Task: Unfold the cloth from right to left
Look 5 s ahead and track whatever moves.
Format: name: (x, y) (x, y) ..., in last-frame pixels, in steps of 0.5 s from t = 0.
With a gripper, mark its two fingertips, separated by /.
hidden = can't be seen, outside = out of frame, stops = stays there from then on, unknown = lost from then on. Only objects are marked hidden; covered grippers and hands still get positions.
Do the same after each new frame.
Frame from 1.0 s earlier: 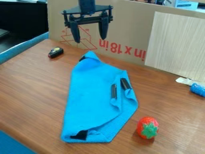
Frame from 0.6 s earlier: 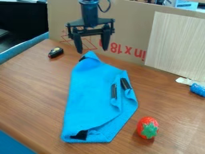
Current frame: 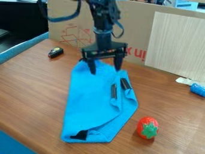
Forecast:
blue cloth: (97, 101) (97, 101) (97, 101) (97, 101) (96, 101) (96, 101) (96, 100) (93, 98) (83, 94) (75, 92) (67, 89)
black robot gripper: (94, 74)/(118, 71) (103, 89)/(127, 87) (105, 96)/(129, 95) (106, 98)/(127, 98) (112, 97)/(119, 97) (107, 83)/(111, 82) (92, 74)/(97, 73) (65, 63)/(70, 63) (41, 58)/(47, 58) (25, 55)/(31, 55) (9, 51)/(16, 52)

